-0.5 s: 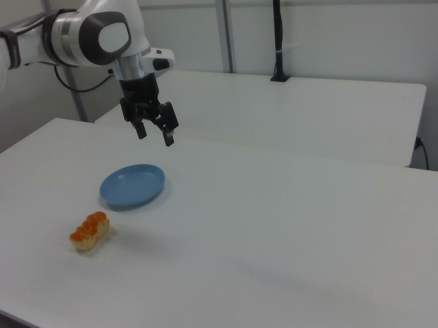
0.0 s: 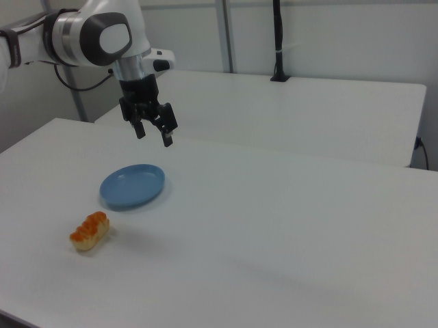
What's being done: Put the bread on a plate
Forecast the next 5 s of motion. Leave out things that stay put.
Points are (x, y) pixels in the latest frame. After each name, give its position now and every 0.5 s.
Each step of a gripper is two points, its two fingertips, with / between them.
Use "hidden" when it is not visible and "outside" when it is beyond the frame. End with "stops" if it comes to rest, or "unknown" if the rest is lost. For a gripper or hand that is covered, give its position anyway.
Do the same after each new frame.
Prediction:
orange-topped bread roll: (90, 231) (90, 231) (90, 231) (90, 230) (91, 230) (97, 217) (114, 175) (128, 177) (138, 179) stops
gripper: (170, 145)/(145, 138) (167, 148)/(141, 142) (137, 172)/(110, 168) (108, 206)/(82, 202) (100, 233)/(76, 230) (102, 229)/(94, 228) (124, 178)/(116, 176) (141, 184)/(130, 181) (146, 176)/(125, 170) (145, 142)/(124, 137) (158, 138)/(134, 133)

